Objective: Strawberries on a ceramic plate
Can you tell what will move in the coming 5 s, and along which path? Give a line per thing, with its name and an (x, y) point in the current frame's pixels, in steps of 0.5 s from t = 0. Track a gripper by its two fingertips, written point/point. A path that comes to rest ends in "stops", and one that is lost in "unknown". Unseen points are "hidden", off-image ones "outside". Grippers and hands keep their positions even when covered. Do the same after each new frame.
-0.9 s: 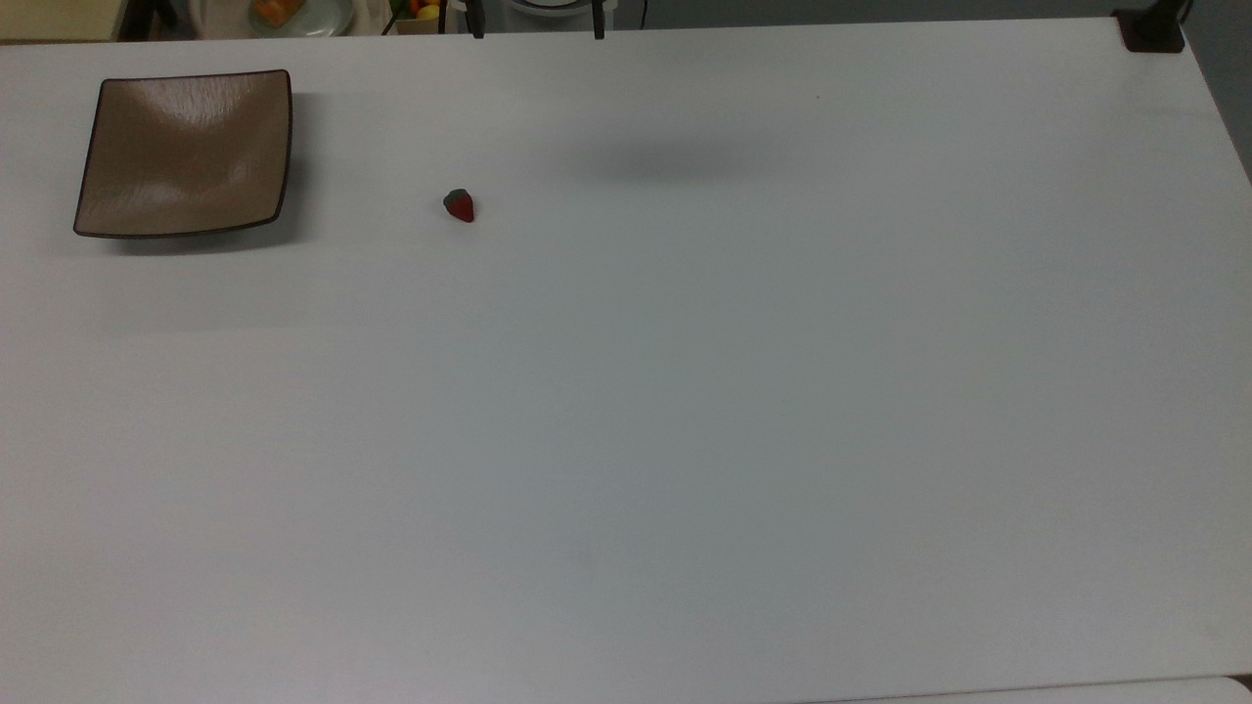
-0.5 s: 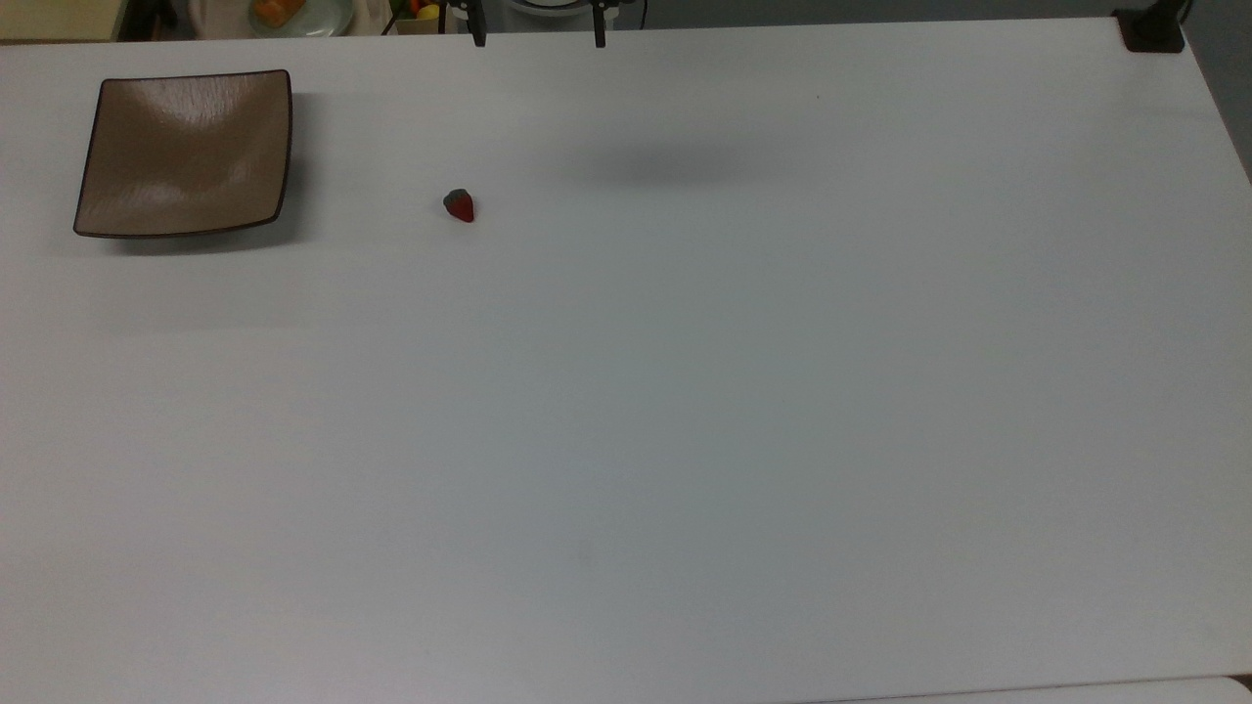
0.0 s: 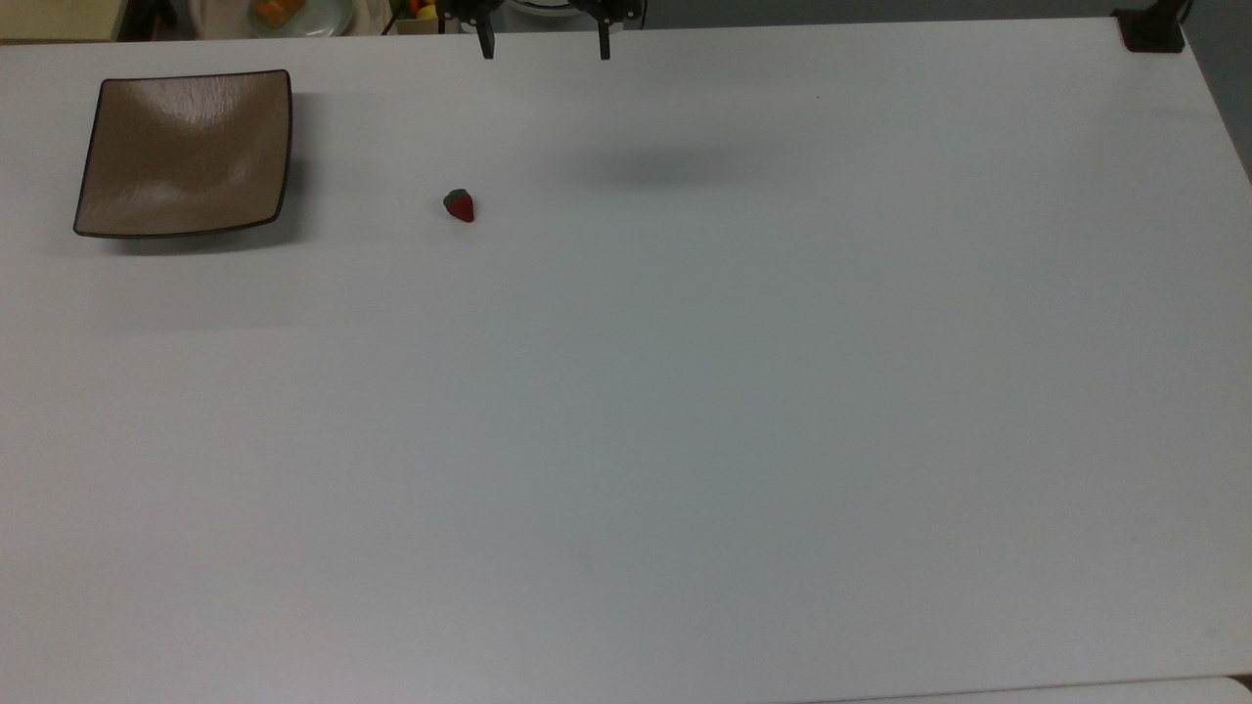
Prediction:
red strawberry: (460, 205) (460, 205) (460, 205) (460, 205) (460, 205) hidden hidden hidden hidden hidden (444, 126)
gripper: (493, 50)/(598, 50) (500, 81)/(598, 66) (503, 132)/(592, 104) (482, 163)/(564, 131) (448, 205)/(524, 172) (425, 238)/(496, 205) (419, 235)/(486, 201) (438, 226)/(466, 211) (435, 223)/(458, 211) (419, 205)/(444, 194) (431, 138)/(461, 128)

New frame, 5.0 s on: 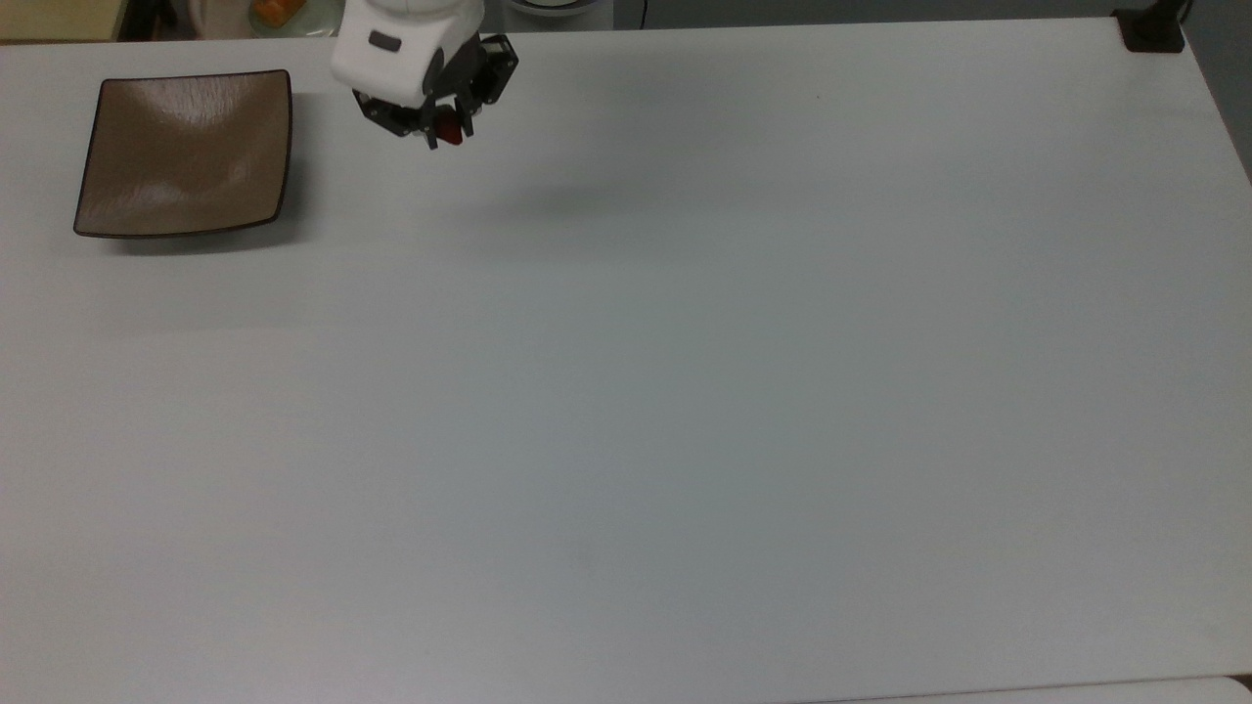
red strawberry: (446, 127) (376, 88) (273, 79) (227, 122) (225, 155) (226, 158) (217, 170) stops
gripper: (431, 140)/(461, 129) (368, 103)/(400, 95) (259, 88)/(292, 81) (217, 138)/(247, 132) (215, 171)/(244, 165) (206, 162)/(233, 154) (183, 164)/(251, 144) (170, 151)/(263, 141) (242, 76)/(344, 84) (389, 39)/(494, 46) (466, 45)/(574, 47)

